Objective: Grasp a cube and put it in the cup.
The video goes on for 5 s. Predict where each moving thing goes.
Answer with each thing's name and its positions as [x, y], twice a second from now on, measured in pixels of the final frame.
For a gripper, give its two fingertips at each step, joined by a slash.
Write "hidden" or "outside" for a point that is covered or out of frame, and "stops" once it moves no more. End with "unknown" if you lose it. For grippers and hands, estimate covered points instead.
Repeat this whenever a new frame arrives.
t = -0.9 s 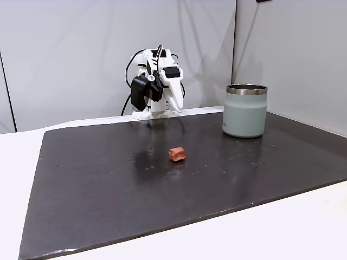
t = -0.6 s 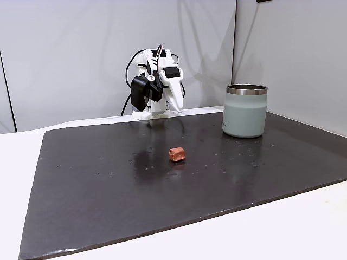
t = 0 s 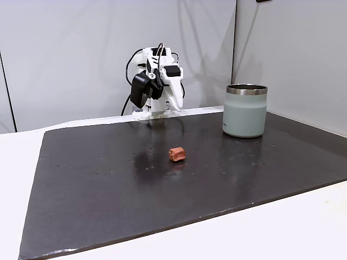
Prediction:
gripper: [179, 112]/[179, 112] [188, 94]/[188, 94] [198, 89]/[198, 89] [205, 90]/[205, 90] [195, 105]/[195, 105] [186, 119]/[186, 119] [186, 123]/[186, 123] [181, 125]/[181, 127] [177, 138]/[176, 142] [178, 150]/[177, 156] [180, 157]/[179, 164]

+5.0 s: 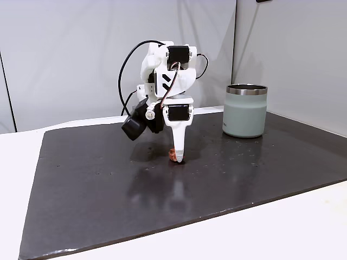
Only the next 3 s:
small red-orange cube: [176, 154] [175, 153] [183, 126] [185, 70] [199, 57] [245, 58] [250, 75]
gripper: [180, 157]/[179, 164] [179, 156]/[179, 158] [186, 133]/[186, 134] [184, 71]/[184, 69] [200, 62]/[201, 59] [244, 62]/[248, 60] [250, 78]/[254, 77]

